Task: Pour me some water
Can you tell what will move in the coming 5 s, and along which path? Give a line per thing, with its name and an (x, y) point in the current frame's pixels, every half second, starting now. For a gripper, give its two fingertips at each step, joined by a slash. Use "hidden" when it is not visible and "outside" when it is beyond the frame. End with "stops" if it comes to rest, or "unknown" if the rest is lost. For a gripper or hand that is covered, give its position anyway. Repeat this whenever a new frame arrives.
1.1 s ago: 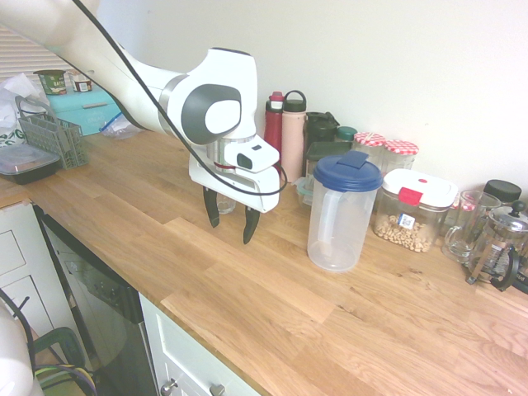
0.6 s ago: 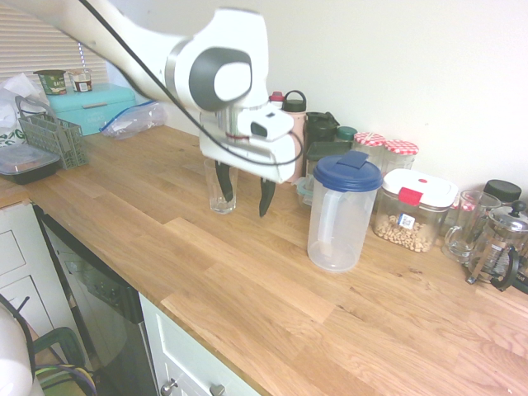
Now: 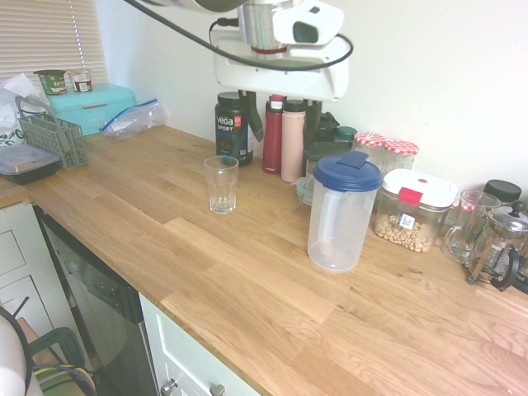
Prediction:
clear plastic pitcher with blue lid: (343, 212) (343, 212) (343, 212) (343, 212) (343, 211) (342, 208) (339, 197) (285, 168) (243, 160) (237, 167) (242, 176)
gripper: (312, 143)/(268, 135) (339, 192)/(291, 178) (348, 219)/(304, 204) (349, 216)/(308, 203) (342, 216)/(316, 207) (331, 211)/(322, 208) (331, 200)/(327, 199) (290, 150)/(286, 150) (239, 137)/(235, 137) (248, 134)/(244, 135) (247, 143)/(244, 144)

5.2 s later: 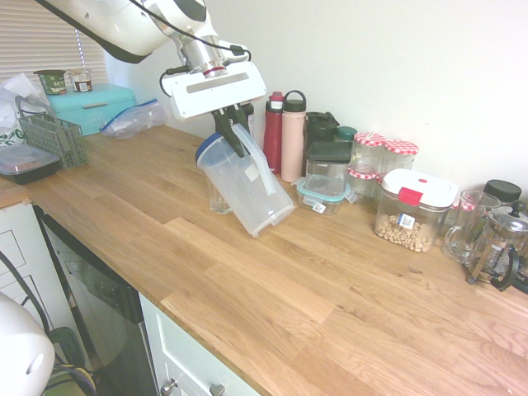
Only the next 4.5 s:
clear plastic pitcher with blue lid: (244, 180) (253, 174) (259, 167) (256, 154) (256, 116) (291, 171) (331, 200) (341, 211) (347, 220) (350, 224)
gripper: (248, 146)/(245, 148) (256, 140)/(253, 141) (262, 133)/(259, 134) (260, 119)/(257, 120) (269, 82)/(266, 82) (297, 151)/(293, 151) (328, 193)/(323, 192) (340, 215)/(336, 213) (333, 221)/(330, 219) (340, 223)/(330, 219)

